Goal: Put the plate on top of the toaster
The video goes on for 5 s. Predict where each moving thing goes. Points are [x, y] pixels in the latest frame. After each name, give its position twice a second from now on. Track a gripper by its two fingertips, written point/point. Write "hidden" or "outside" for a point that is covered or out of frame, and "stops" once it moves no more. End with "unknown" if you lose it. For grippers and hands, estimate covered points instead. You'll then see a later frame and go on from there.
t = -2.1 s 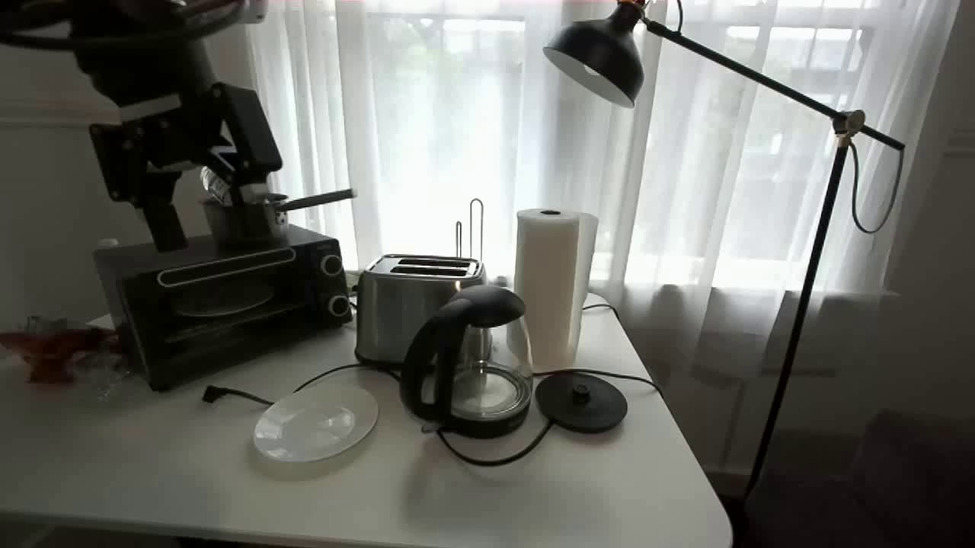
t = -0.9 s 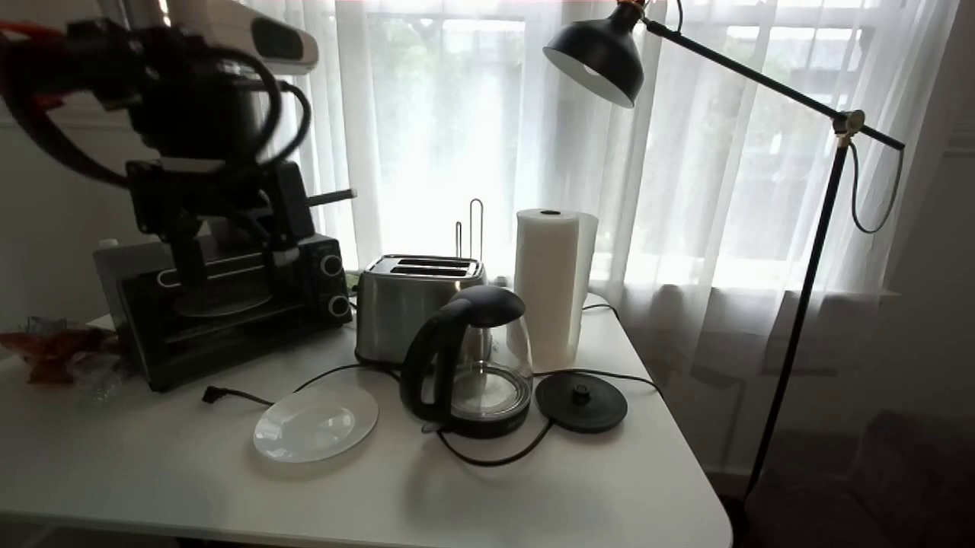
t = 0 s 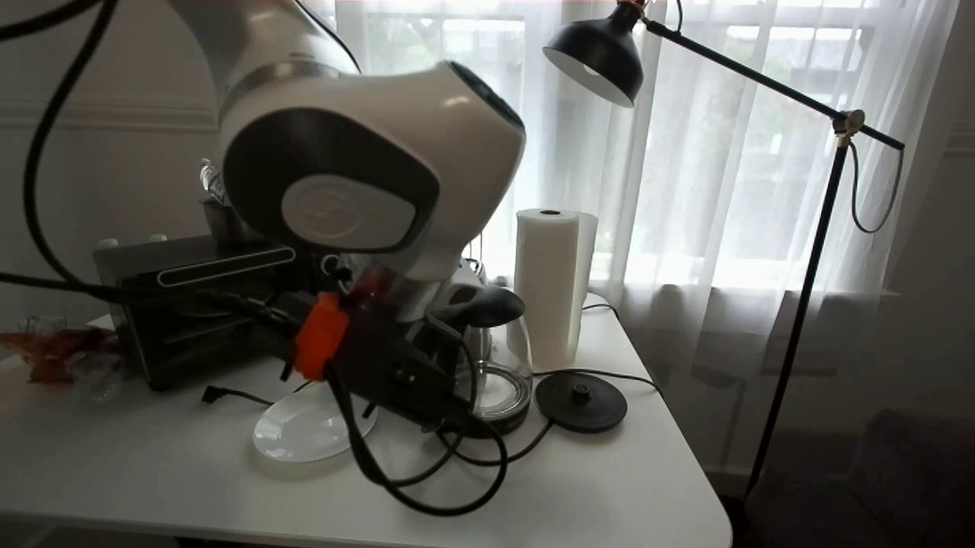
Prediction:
white plate: [315, 423] [315, 423] [315, 423] hidden hidden hidden [315, 423] [313, 421] [310, 418] [305, 414] [300, 411]
gripper: [366, 413]/[292, 380] [362, 420]/[289, 387] [351, 436]/[286, 395] [331, 481]/[278, 430] [319, 497]/[272, 444] [329, 496]/[289, 439] [346, 477]/[313, 419] [341, 457]/[313, 408] [332, 452]/[313, 418] [326, 446]/[312, 418] [320, 434]/[309, 409]

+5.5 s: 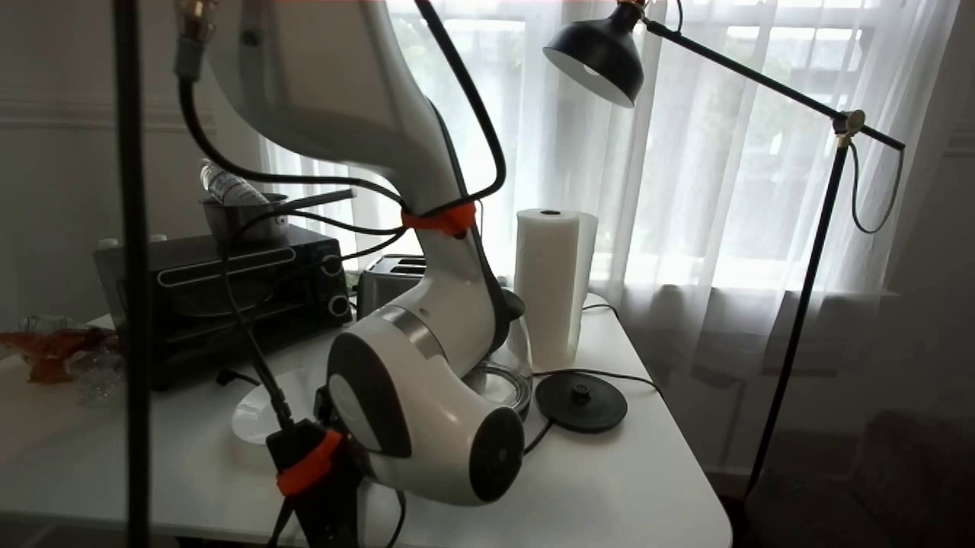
white plate: [294, 406] [288, 419] [259, 437] [272, 356] [315, 263] [397, 220] [404, 232] [410, 244] [415, 251] [418, 252] [422, 255]
gripper: [313, 435]/[312, 433] [311, 446]/[310, 444] [292, 472]/[291, 469] [314, 382]/[312, 379] [353, 281]/[352, 278] [420, 235]/[419, 232] [423, 227]/[423, 225] [426, 238]/[426, 236] [424, 246]/[424, 243] [429, 255]/[428, 253] [434, 262]/[434, 260]

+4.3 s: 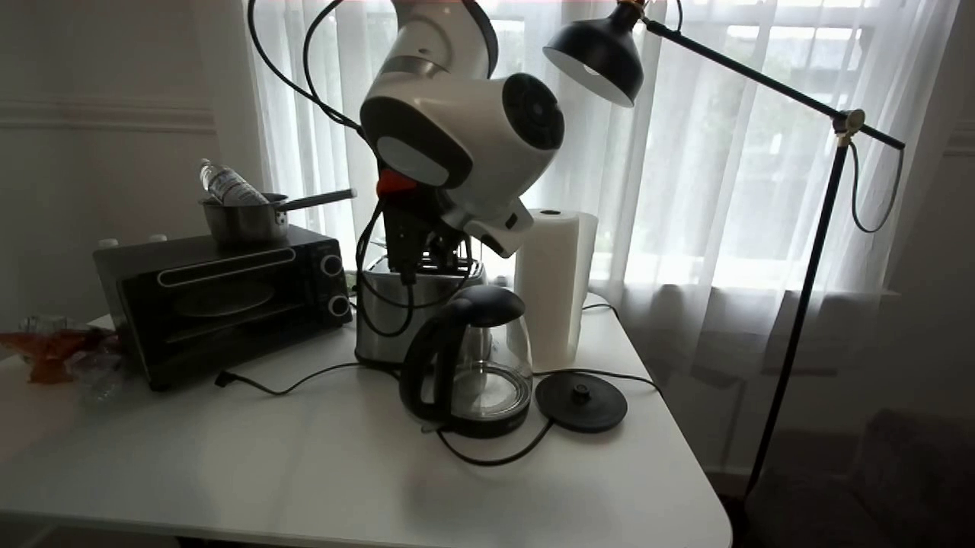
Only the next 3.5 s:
gripper: [425, 253]/[425, 250] [432, 256]/[432, 254] [435, 261]/[435, 259] [437, 272]/[437, 253] [441, 278]/[441, 240] [453, 283]/[453, 236] [454, 279]/[443, 233] [439, 215]/[402, 183]

